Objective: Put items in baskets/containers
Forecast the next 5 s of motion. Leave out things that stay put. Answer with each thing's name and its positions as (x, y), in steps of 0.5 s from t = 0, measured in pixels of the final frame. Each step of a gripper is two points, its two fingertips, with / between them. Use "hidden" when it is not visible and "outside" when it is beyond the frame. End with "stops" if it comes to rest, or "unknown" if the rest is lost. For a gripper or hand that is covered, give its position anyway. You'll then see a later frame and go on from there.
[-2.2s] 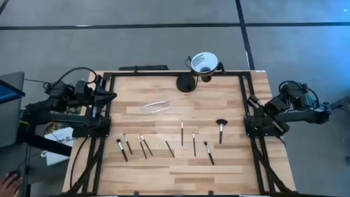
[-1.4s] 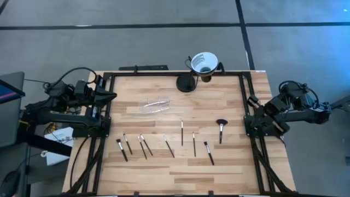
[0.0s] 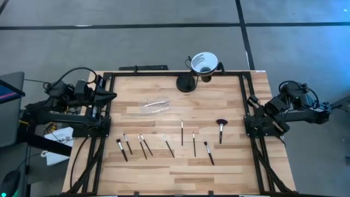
black fan makeup brush: (221, 129) (221, 129) (221, 129) (221, 129) (221, 129) (221, 129) (221, 129) (221, 129) (221, 129) (220, 130) (207, 127)
robot's left gripper: (117, 94)/(117, 94) (117, 94)/(117, 94) (116, 91)/(115, 91) (127, 93)/(127, 93) (151, 106)/(151, 106) (158, 110)/(158, 111) stops
robot's right gripper: (250, 126)/(250, 126) (250, 126)/(250, 126) (250, 126)/(250, 126) (249, 122)/(249, 122) (249, 121)/(249, 121) (216, 118)/(216, 118) (208, 130)/(208, 129) (220, 133)/(222, 130) (220, 130)/(225, 126) (219, 130)/(222, 127) (204, 129)/(204, 128)

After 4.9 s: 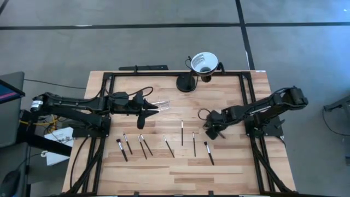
black fan makeup brush: (214, 130) (181, 117) (163, 101) (161, 98) stops
medium black makeup brush: (209, 153) (209, 153) (209, 153) (209, 153) hidden hidden hidden (209, 153) (209, 153) (206, 150) (191, 131)
robot's left gripper: (158, 108)/(158, 111) (158, 108)/(158, 111) (157, 108)/(157, 111) (156, 113)/(156, 117) (155, 119)/(155, 123) stops
robot's right gripper: (210, 129)/(211, 128) (175, 114)/(175, 113) (157, 98)/(158, 97) (158, 98)/(159, 96) (162, 110)/(163, 103) (198, 143)/(199, 137) (210, 149)/(212, 143) (206, 145)/(208, 140) (205, 147)/(208, 142) (203, 145)/(203, 144) (180, 112)/(180, 112)

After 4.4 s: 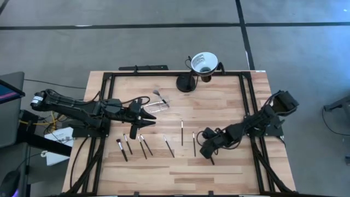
medium black makeup brush: (209, 153) (194, 135) (178, 117) (163, 99) (162, 99) stops
thick black makeup brush: (122, 150) (122, 150) (122, 150) (122, 150) (122, 150) (122, 150) (122, 150) (125, 150) (125, 150) (121, 150) (137, 138)
robot's left gripper: (156, 119)/(155, 122) (156, 118)/(155, 122) (156, 118)/(155, 122) (156, 118)/(155, 122) (155, 120)/(154, 124) (129, 139)/(131, 140) (114, 145)/(117, 146) (120, 144)/(123, 144) (122, 142)/(125, 142) (122, 141)/(123, 141) (140, 130)/(140, 130)
robot's right gripper: (203, 146)/(204, 144) (183, 125)/(183, 125) (170, 93)/(170, 93) (158, 93)/(158, 92) (157, 95)/(158, 94) (156, 97)/(158, 93) (156, 98)/(159, 92) (156, 98)/(159, 92) (156, 98)/(159, 92) (156, 99)/(158, 93) (159, 102)/(161, 96)

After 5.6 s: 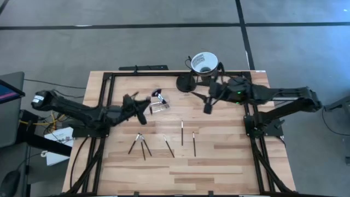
thick black makeup brush: (150, 105) (159, 96) (161, 98) (164, 100) (167, 102) stops
thin black makeup brush: (194, 144) (194, 144) (194, 144) (194, 144) (194, 144) (194, 144) hidden hidden hidden hidden (162, 102)
robot's left gripper: (150, 99)/(150, 100) (159, 90)/(159, 91) (164, 95)/(164, 96) (164, 97)/(165, 99) (160, 92)/(162, 96) (154, 96)/(156, 100) (154, 97)/(155, 100) (154, 97)/(155, 100) (154, 97)/(155, 100) (151, 97)/(153, 101) (144, 99)/(145, 103)
robot's right gripper: (192, 92)/(194, 84) (193, 110)/(194, 103) (187, 113)/(188, 106) (187, 116)/(187, 109) (190, 130)/(192, 123) (193, 138)/(196, 135) (187, 134)/(190, 131) (190, 133)/(191, 133) (184, 122)/(184, 121) (170, 109)/(170, 109) (154, 97)/(154, 97)

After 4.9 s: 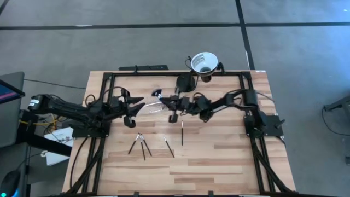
thin black makeup brush: (165, 102) (152, 98) (146, 98) (147, 101) (150, 102) stops
robot's right gripper: (158, 99)/(158, 99) (144, 94)/(144, 94) (141, 93)/(141, 93) (140, 98)/(141, 97) (139, 99)/(140, 96) (145, 97)/(147, 92) (179, 107)/(180, 101) (206, 126)/(207, 120) (192, 135)/(195, 131) (181, 126)/(184, 123) (178, 125)/(182, 122)

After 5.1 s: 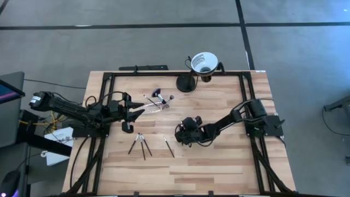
thin black makeup brush: (182, 133) hidden hidden hidden (188, 131) (184, 128) (183, 128) (184, 128) (184, 128) (181, 126) (178, 127)
robot's left gripper: (144, 104)/(144, 109) (144, 104)/(144, 109) (144, 104)/(144, 109) (144, 104)/(144, 109) (144, 104)/(144, 109) (144, 104)/(144, 109) (144, 104)/(144, 109) (144, 104)/(144, 109) (144, 104)/(144, 109) (151, 112)/(151, 116) (161, 117)/(161, 121)
robot's right gripper: (179, 125)/(182, 122) (181, 126)/(181, 125) (180, 127)/(182, 124) (186, 130)/(188, 124) (184, 133)/(186, 129) (181, 127)/(183, 124) (181, 127)/(181, 125) (181, 127)/(182, 125) (180, 126)/(180, 126) (176, 122)/(176, 121) (168, 125)/(168, 125)

